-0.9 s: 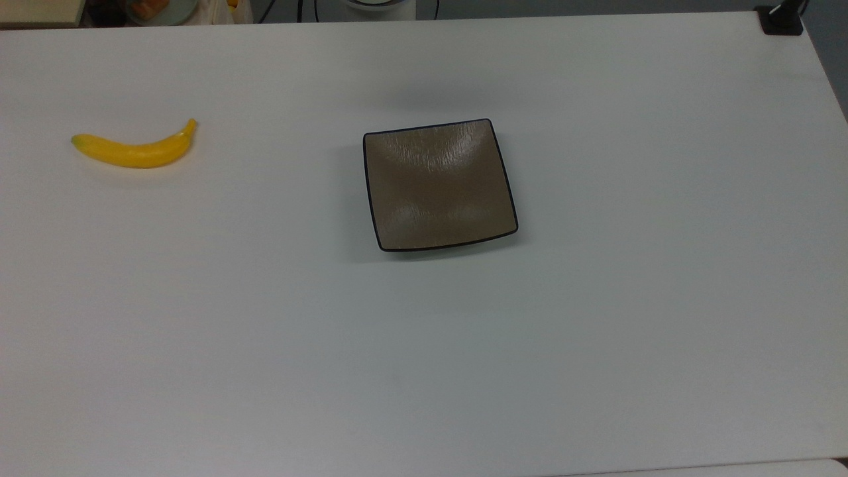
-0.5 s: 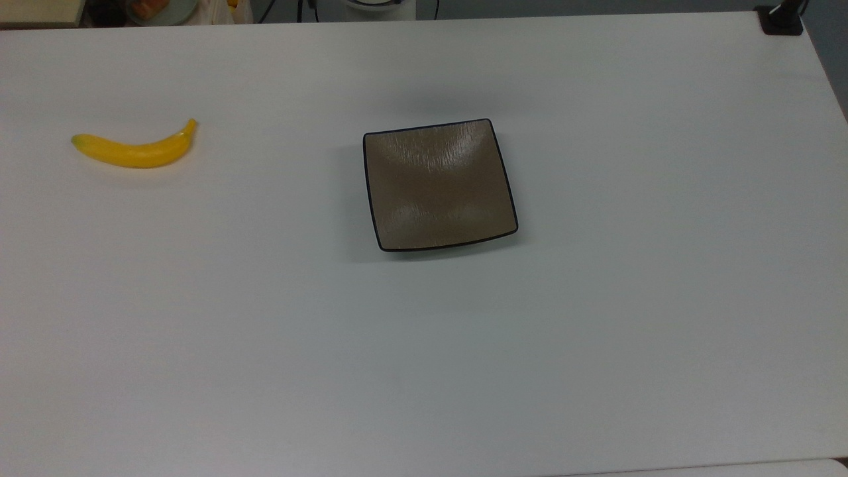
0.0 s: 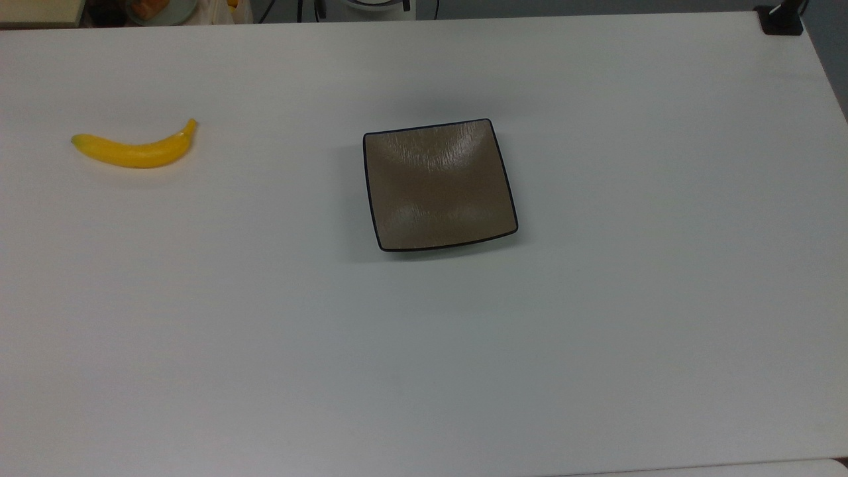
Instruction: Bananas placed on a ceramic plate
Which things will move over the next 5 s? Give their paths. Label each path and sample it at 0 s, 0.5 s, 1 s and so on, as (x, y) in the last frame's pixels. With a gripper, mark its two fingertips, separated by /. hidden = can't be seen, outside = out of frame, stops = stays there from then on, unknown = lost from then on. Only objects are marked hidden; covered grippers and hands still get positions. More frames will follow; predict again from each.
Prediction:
yellow banana: (136, 151) (136, 151) (136, 151) (136, 151) (136, 151) (136, 151) (136, 151) (136, 151) (136, 150) (148, 146) (146, 129)
gripper: (324, 16)/(401, 8) (282, 35)/outside (179, 37)/outside (128, 86)/(173, 39) (120, 139)/(161, 94) (116, 160)/(153, 117) (119, 164)/(153, 121) (121, 163)/(150, 124) (123, 160)/(143, 129) (129, 153)/(138, 138) (122, 134)/(132, 119)

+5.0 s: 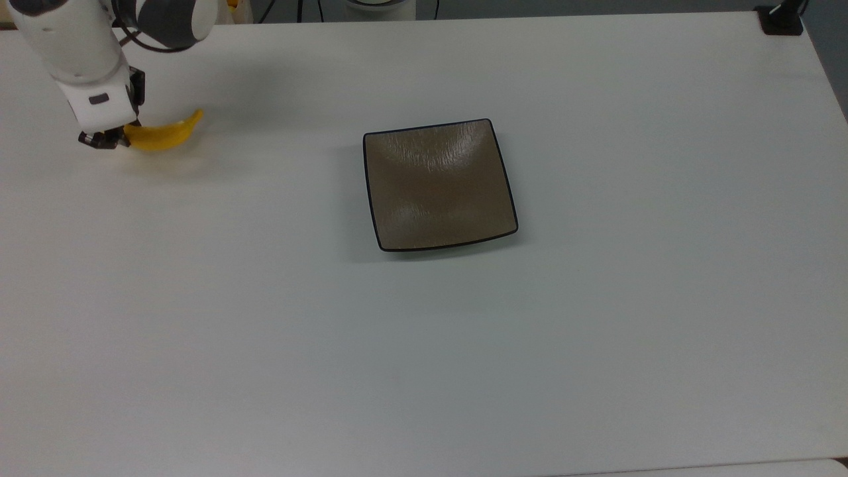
yellow banana: (143, 133) (179, 94) (275, 90) (379, 121) (435, 169) (445, 204) (430, 194) (438, 193) stops
gripper: (123, 138)/(132, 123) (144, 97)/(157, 81) (229, 83)/(246, 69) (358, 111)/(377, 101) (410, 151)/(430, 148) (421, 181)/(441, 181) (417, 182)/(444, 182) (401, 177)/(461, 175) (367, 69)/(437, 68) outside (267, 4)/(341, 6)

